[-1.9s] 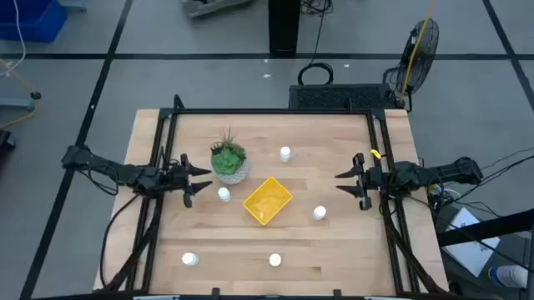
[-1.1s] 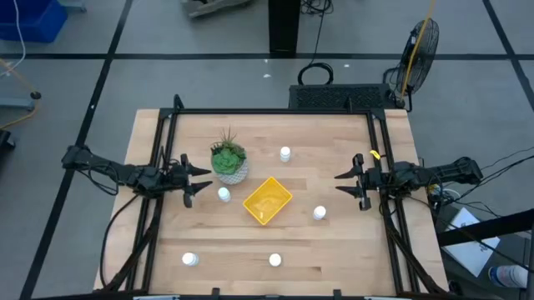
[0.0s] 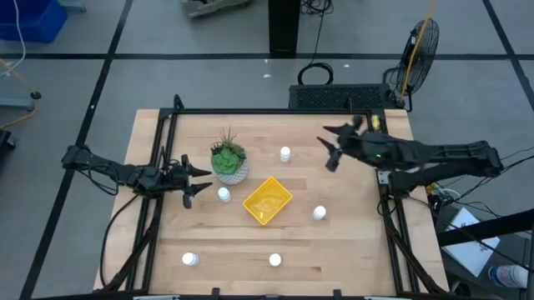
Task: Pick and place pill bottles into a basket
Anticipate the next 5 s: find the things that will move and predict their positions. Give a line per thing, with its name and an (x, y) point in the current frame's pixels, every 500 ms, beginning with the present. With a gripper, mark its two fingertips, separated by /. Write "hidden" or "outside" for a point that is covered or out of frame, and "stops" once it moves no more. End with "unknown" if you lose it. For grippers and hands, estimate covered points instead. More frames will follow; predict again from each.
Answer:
robot's right gripper: (315, 137)/(321, 127) (287, 145)/(294, 130) (287, 146)/(294, 131) (286, 148)/(292, 135) (283, 154)/(288, 141) stops

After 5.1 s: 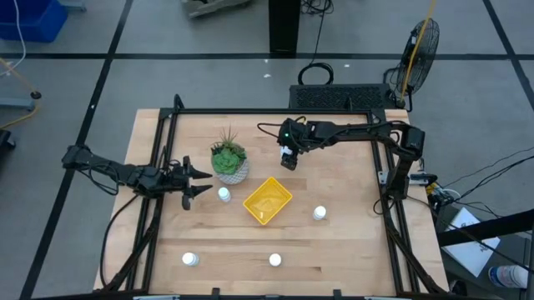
white pill bottle: (285, 154) (285, 153) (283, 153) (276, 157) (271, 181) (271, 193) (272, 194) (271, 189) stops
robot's right gripper: (283, 157)/(288, 144) (284, 153)/(287, 147) (282, 152)/(285, 146) (275, 157)/(277, 149) (272, 183)/(273, 175) (272, 195)/(272, 187) (272, 197)/(272, 190) (271, 189)/(271, 182) (272, 189)/(272, 182) (270, 187)/(271, 180) (270, 188)/(271, 177)

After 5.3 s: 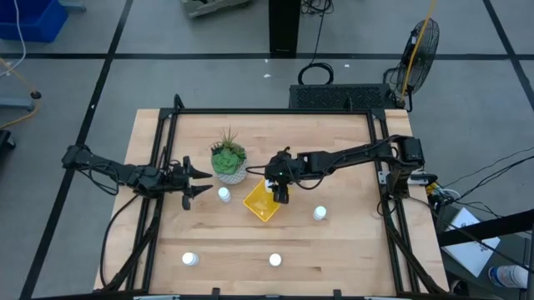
robot's left gripper: (212, 177)/(213, 186) (212, 176)/(213, 186) (212, 179)/(213, 189) (220, 184)/(221, 194) (221, 184)/(223, 198) (221, 182)/(224, 196) (221, 184)/(224, 198) stops
robot's right gripper: (268, 186)/(269, 176) (261, 180)/(262, 168) (271, 170)/(271, 154) stops

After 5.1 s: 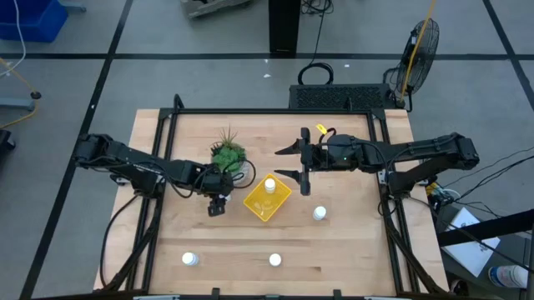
white pill bottle: (224, 195) (224, 196) (227, 197) (233, 208) (241, 205) (249, 201) (253, 200) (254, 201) stops
robot's left gripper: (224, 186)/(227, 200) (223, 190)/(224, 199) (226, 192)/(226, 200) (233, 201)/(232, 210) (241, 199)/(239, 209) (250, 187)/(248, 197) (252, 194)/(250, 202) (253, 195)/(251, 203) (253, 197)/(251, 206) (253, 199)/(251, 207) (256, 192)/(253, 210)

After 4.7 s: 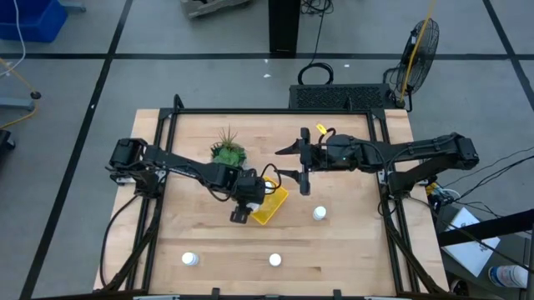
robot's left gripper: (254, 195)/(252, 209) (258, 190)/(255, 209) (238, 178)/(233, 198) (219, 163)/(220, 180) (212, 163)/(213, 179) stops
robot's right gripper: (274, 170)/(275, 154) (283, 164)/(284, 148) (309, 160)/(311, 144) (325, 154)/(329, 139) (323, 163)/(326, 149) (321, 172)/(326, 159) (324, 195)/(330, 185) (324, 209)/(330, 199) (319, 217)/(325, 206) (322, 211)/(326, 198) (320, 214)/(325, 200)

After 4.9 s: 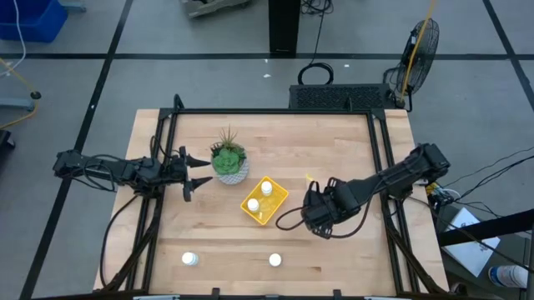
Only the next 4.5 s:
white pill bottle: hidden hidden hidden hidden hidden hidden hidden hidden (308, 217) (286, 207)
robot's right gripper: (321, 215)/(326, 200) (319, 215)/(323, 201) (320, 214)/(325, 201) (319, 218)/(323, 205) (317, 218)/(322, 205) (318, 219)/(323, 207) (317, 220)/(322, 207) (319, 221)/(323, 210) (311, 222)/(313, 214) (286, 213)/(286, 204)

